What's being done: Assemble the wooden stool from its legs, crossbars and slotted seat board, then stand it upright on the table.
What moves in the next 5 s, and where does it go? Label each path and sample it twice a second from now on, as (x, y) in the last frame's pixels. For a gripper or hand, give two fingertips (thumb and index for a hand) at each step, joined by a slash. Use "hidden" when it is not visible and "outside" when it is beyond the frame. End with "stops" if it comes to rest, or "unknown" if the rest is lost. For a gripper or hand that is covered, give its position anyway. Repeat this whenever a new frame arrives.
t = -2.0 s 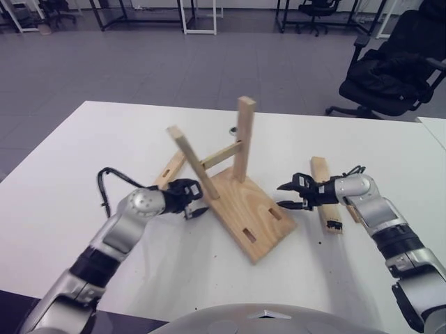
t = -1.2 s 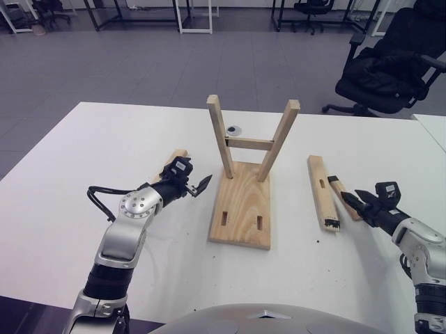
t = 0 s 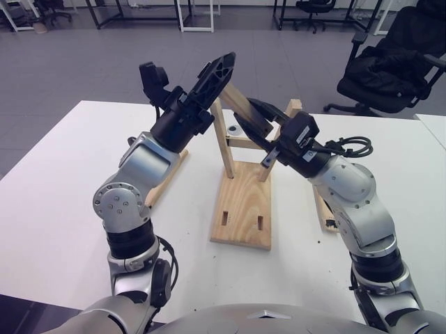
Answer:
short wooden crossbar: (237, 102) (233, 103) (146, 155) (146, 157) (149, 157) (149, 158) (150, 158) (151, 159) (108, 113) (109, 83) (159, 84)
wooden leg with slot: (160, 181) (160, 181) (160, 181) (160, 181) (160, 181) (158, 181) (157, 181) (157, 181) (136, 132) (149, 101) (195, 103)
left gripper: (224, 58)/(235, 52) (223, 75)/(231, 72) (140, 139)/(148, 140) (139, 141)/(146, 142) (143, 145)/(151, 147) (145, 157)/(155, 160) (148, 169)/(159, 174) (148, 179)/(161, 185) (120, 143)/(138, 149) (127, 117)/(146, 125) (168, 116)/(185, 131)
right gripper: (247, 98)/(233, 113) (245, 102)/(228, 122) (267, 150)/(249, 167) (267, 158)/(251, 175) (265, 161)/(249, 179) (261, 160)/(246, 178) (257, 160)/(243, 178) (253, 162)/(239, 181) (274, 121)/(255, 136) (281, 87)/(262, 95) (268, 78)/(255, 79)

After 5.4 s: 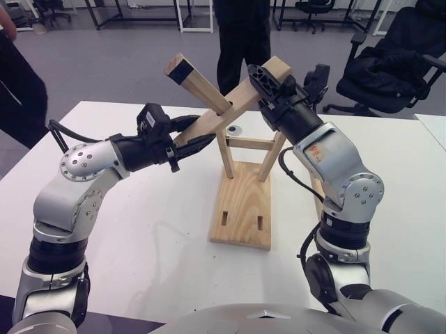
slotted wooden seat board with two legs: (245, 186) (245, 186) (256, 180) (264, 174) (265, 174) (264, 175) (261, 169) stops
short wooden crossbar: (199, 86) (275, 177) (281, 180) (288, 175) (282, 182) (279, 184) (277, 177) stops
wooden leg with slot: (231, 106) (302, 186) (316, 180) (325, 168) (323, 170) (316, 174) (313, 166) (313, 162) stops
wooden leg with slot: (323, 193) (323, 193) (323, 193) (323, 193) (323, 193) (321, 193) (322, 193) (323, 193) (323, 193) (323, 192) (323, 156)
left gripper: (201, 116)/(216, 135) (195, 188)/(208, 212) (217, 202)/(231, 223) (208, 198)/(222, 219) (199, 190)/(213, 209) (199, 176)/(216, 193) (195, 167)/(213, 183) (192, 162)/(210, 178) (191, 162)/(209, 177) (190, 158)/(209, 173) (192, 119)/(214, 129)
right gripper: (257, 71)/(249, 65) (323, 156)/(314, 153) (334, 150)/(324, 147) (338, 138)/(328, 135) (331, 143)/(320, 142) (323, 150)/(312, 149) (320, 140)/(309, 138) (380, 63)/(363, 61) (370, 119)/(350, 117) (334, 192)/(311, 191) (334, 157)/(313, 163)
human hand on the right: (8, 36)/(12, 42) (63, 96)/(68, 102) (3, 141)/(8, 147) outside outside outside outside outside outside outside outside

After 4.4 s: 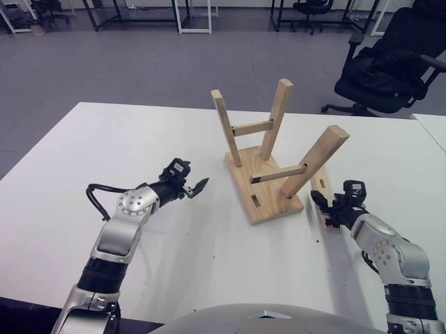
slotted wooden seat board with two legs: (260, 167) (260, 167) (260, 167) (260, 167) (260, 167) (260, 167) (246, 166) (242, 166) (242, 167) (243, 167) (245, 165)
short wooden crossbar: (277, 174) (277, 174) (279, 174) (279, 174) (279, 174) (279, 174) (245, 173) (235, 172) (235, 172) (237, 171) (242, 169)
wooden leg with slot: (315, 162) (315, 162) (316, 161) (316, 161) (316, 161) (316, 161) (283, 168) (273, 170) (273, 170) (274, 169) (279, 166)
wooden leg with slot: (323, 193) (321, 189) (330, 24) (263, 39) (245, 46) (210, 118) (196, 162) (185, 166) (192, 164) (202, 161) (209, 160)
left gripper: (190, 162)/(209, 177) (190, 142)/(211, 156) (201, 29)/(223, 22) (198, 5)/(217, 4) (197, 0)/(212, 0) (190, 81)/(202, 81) (172, 134)/(182, 131) (161, 140)/(171, 137) (171, 135)/(184, 133) (181, 126)/(198, 125) (172, 101)/(197, 102)
right gripper: (334, 192)/(311, 191) (331, 191)/(312, 193) (347, 19)/(318, 42) (287, 37)/(264, 64) (268, 43)/(249, 76) (364, 87)/(333, 109) (301, 171)/(281, 192) (283, 186)/(265, 207) (315, 151)/(290, 165) (340, 118)/(309, 125) (307, 118)/(282, 134)

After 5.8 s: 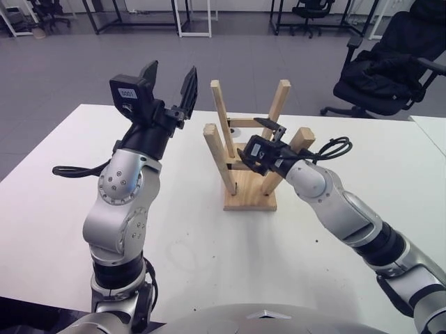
slotted wooden seat board with two legs: (249, 161) (251, 163) (247, 165) (236, 177) (238, 179) (244, 179) (250, 182) (255, 198) (259, 213) (261, 219) (256, 215)
short wooden crossbar: (252, 166) (254, 167) (243, 168) (204, 176) (200, 173) (204, 161) (209, 154) (215, 165) (222, 176) (221, 180) (217, 178)
wooden leg with slot: (287, 161) (290, 162) (275, 167) (230, 189) (222, 192) (215, 184) (210, 177) (213, 173) (216, 170) (216, 171) (210, 169)
wooden leg with slot: (220, 159) (222, 159) (212, 158) (181, 154) (182, 152) (196, 144) (207, 142) (212, 163) (216, 184) (216, 190) (213, 186)
left gripper: (157, 61)/(195, 65) (196, 80)/(224, 92) (183, 85)/(209, 100) (120, 121)/(147, 129) (160, 189)/(182, 202) (171, 190)/(191, 202) (180, 192)/(198, 204) (176, 198)/(193, 213) (172, 203)/(188, 223) (198, 212)/(203, 236) (199, 213)/(206, 232)
right gripper: (254, 118)/(237, 148) (306, 90)/(279, 108) (300, 97)/(276, 113) (269, 141)/(254, 169) (318, 130)/(299, 144) (326, 160)/(306, 173) (332, 185)/(312, 199) (330, 196)/(316, 217) (329, 207)/(320, 234) (308, 217)/(306, 246) (305, 220)/(296, 239)
human hand on the left: outside outside outside outside (71, 107)/(71, 113) (105, 86)/(104, 93) (137, 68)/(137, 75) (169, 62)/(168, 69) (200, 56)/(199, 63) (208, 55)/(207, 62) (210, 57)/(208, 64)
human hand on the right: outside outside outside (12, 105)/(15, 110) (68, 54)/(73, 59) (132, 45)/(136, 51) (191, 39)/(194, 45) (231, 43)/(232, 50) (271, 48)/(271, 54) (278, 50)/(278, 57) (275, 51)/(275, 57)

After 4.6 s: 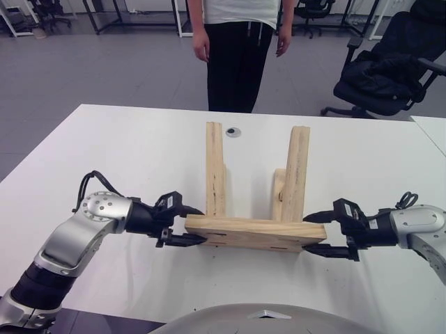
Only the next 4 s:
slotted wooden seat board with two legs: (261, 219) (256, 207) (255, 174) (252, 168) (253, 165) stops
short wooden crossbar: (221, 180) (214, 172) (200, 156) (201, 184) (209, 193) stops
wooden leg with slot: (215, 172) (209, 162) (202, 150) (200, 221) (213, 227) stops
wooden leg with slot: (216, 191) (210, 186) (200, 177) (203, 158) (205, 167) stops
left gripper: (205, 214)/(208, 239) (195, 201)/(202, 217) (180, 151)/(189, 151) (183, 147)/(190, 136) (183, 161)/(183, 132) (138, 162)/(159, 150) (108, 160)/(141, 159) (109, 157)/(141, 156) (117, 159)/(148, 158)
right gripper: (302, 219)/(302, 248) (313, 210)/(304, 227) (340, 168)/(332, 173) (326, 165)/(323, 151) (319, 180)/(336, 148) (343, 157)/(329, 144) (356, 142)/(324, 140) (351, 143)/(321, 140) (349, 144)/(319, 141)
human hand on the left: (208, 56)/(208, 63) (209, 55)/(208, 62) (209, 48)/(208, 55) (210, 50)/(209, 57) (208, 55)/(208, 62) (208, 55)/(208, 61) (218, 53)/(214, 62) (247, 52)/(237, 65) (267, 56)/(256, 68)
human hand on the right: (277, 51)/(277, 57) (276, 49)/(275, 55) (277, 40)/(277, 47) (279, 42)/(279, 48) (276, 48)/(275, 54) (275, 47)/(274, 53) (275, 47)/(274, 53) outside (316, 38)/(318, 50)

